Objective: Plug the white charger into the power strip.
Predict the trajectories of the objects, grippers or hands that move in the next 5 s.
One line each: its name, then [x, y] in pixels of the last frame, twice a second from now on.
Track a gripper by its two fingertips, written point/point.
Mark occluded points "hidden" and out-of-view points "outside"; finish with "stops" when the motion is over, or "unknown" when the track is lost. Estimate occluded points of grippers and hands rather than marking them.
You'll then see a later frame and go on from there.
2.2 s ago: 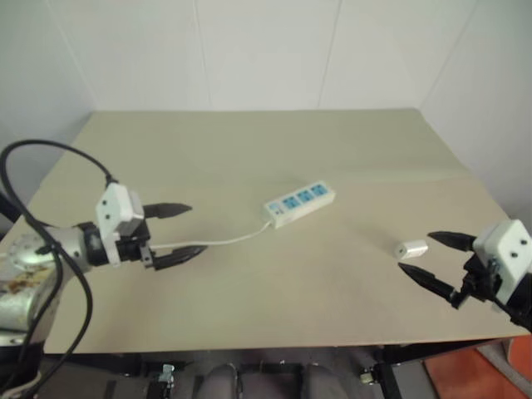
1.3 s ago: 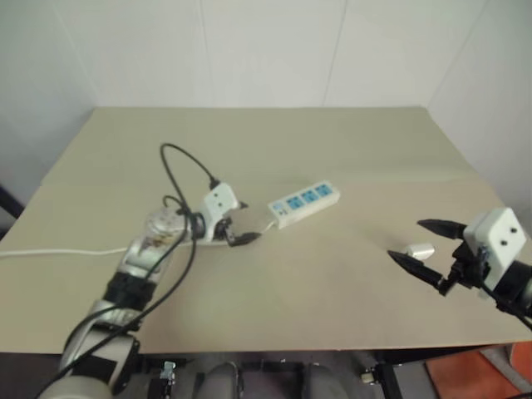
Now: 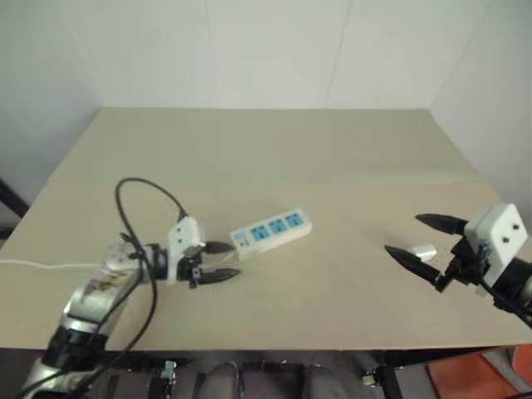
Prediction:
white power strip with blue sockets: [271, 234] [271, 234] [271, 233] [280, 242] [291, 256] [297, 265] [297, 269] [295, 272] [295, 271] stops
white charger: [421, 253] [421, 253] [421, 253] [421, 253] [420, 253] [419, 253] [417, 252] [415, 253] [371, 214] [320, 206] [284, 237]
left gripper: [234, 248]/[241, 271] [244, 223]/[255, 253] [252, 222]/[264, 250] [257, 232]/[268, 260] [266, 242]/[274, 272] [273, 249]/[278, 281] [272, 253]/[278, 286] [270, 255]/[276, 288] [271, 254]/[277, 287] stops
right gripper: [415, 217]/[384, 246] [411, 214]/[380, 243] [408, 212]/[376, 241] [412, 206]/[382, 236] [418, 214]/[404, 249] [406, 233]/[413, 270] [400, 242]/[412, 276] [401, 250]/[408, 271] [362, 210]/[360, 225] [314, 198]/[308, 213] [278, 226]/[270, 239]

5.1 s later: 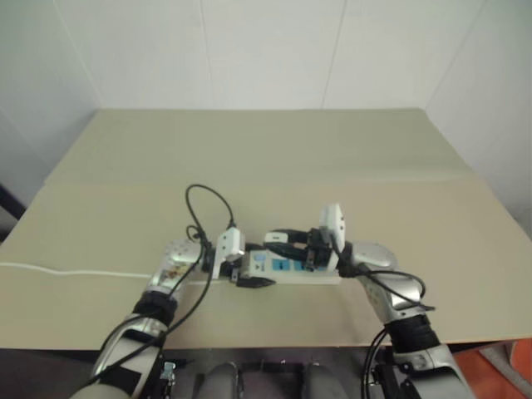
white charger: [277, 243] [277, 241] [278, 242] [276, 245] [277, 247] [277, 250] stops
left gripper: [270, 249]/[276, 283] [270, 249]/[276, 283] [269, 249]/[275, 283] [269, 249]/[275, 283] [268, 250]/[274, 283] [267, 251]/[273, 283] [267, 251]/[272, 284] [266, 252]/[271, 285] [266, 253]/[269, 286] [265, 253]/[267, 286] [261, 244]/[262, 280]
right gripper: [271, 231]/[263, 244] [271, 229]/[264, 242] [271, 230]/[264, 242] [270, 233]/[262, 246] [270, 236]/[263, 250] [271, 239]/[265, 253] [271, 240]/[266, 255] [270, 242]/[265, 257] [278, 245]/[274, 267] [288, 250]/[285, 280] [308, 248]/[305, 284]

